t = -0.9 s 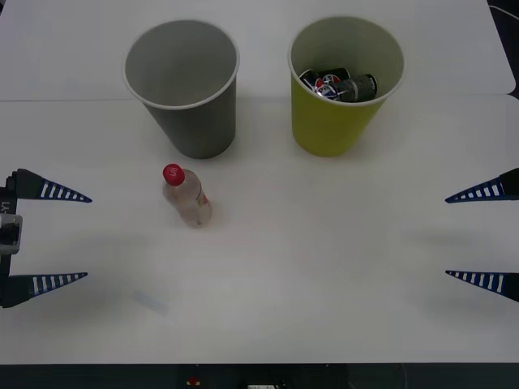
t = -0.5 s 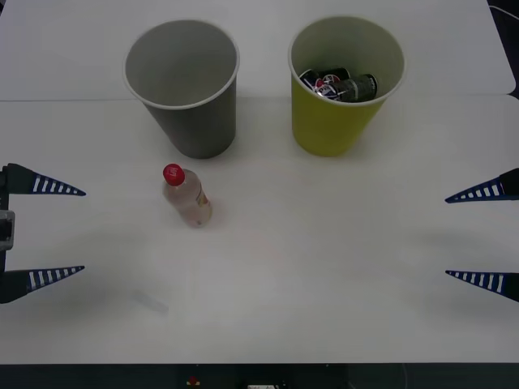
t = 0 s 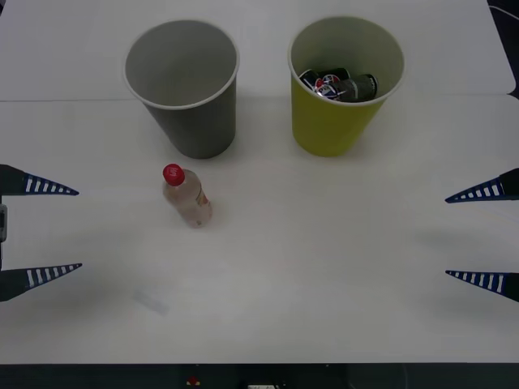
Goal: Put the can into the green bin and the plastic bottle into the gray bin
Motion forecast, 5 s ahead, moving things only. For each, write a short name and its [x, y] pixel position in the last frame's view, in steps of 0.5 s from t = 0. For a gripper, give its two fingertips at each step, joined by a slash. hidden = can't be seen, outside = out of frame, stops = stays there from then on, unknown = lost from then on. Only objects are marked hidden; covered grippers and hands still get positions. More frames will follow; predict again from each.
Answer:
clear plastic bottle with red cap: [187, 197] [187, 197] [187, 197] [187, 197] [187, 197] [187, 197] [187, 197] [187, 197] [189, 196] [189, 194] [173, 196]
robot's left gripper: [77, 264]/[74, 198] [89, 259]/[79, 198] [95, 249]/[80, 191] [113, 250]/[100, 196] [141, 238]/[125, 189] [165, 230]/[147, 184] [191, 222]/[172, 178] [209, 219]/[189, 176] [207, 206]/[197, 186] [203, 202]/[199, 192] [185, 208]/[180, 198]

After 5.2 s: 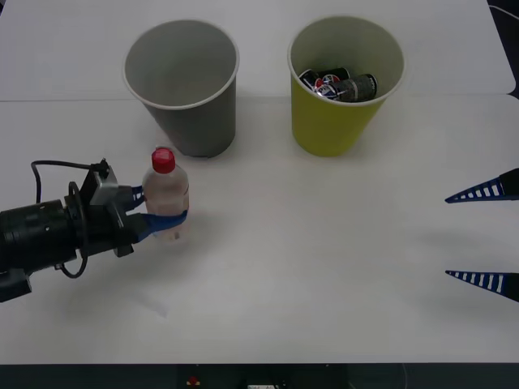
clear plastic bottle with red cap: [166, 197] [165, 178] [142, 160] [107, 114] [109, 61] [134, 29] [151, 33] [168, 38] [178, 53] [189, 70] [200, 86]
robot's left gripper: [182, 204]/[177, 195] [183, 187]/[176, 178] [157, 172]/[149, 163] [119, 135]/[111, 126] [121, 67]/[113, 59] [147, 27]/[139, 19] [167, 24]/[158, 17] [178, 32]/[155, 10] [177, 49]/[146, 8] [127, 99]/[112, 47] [96, 161]/[89, 100]

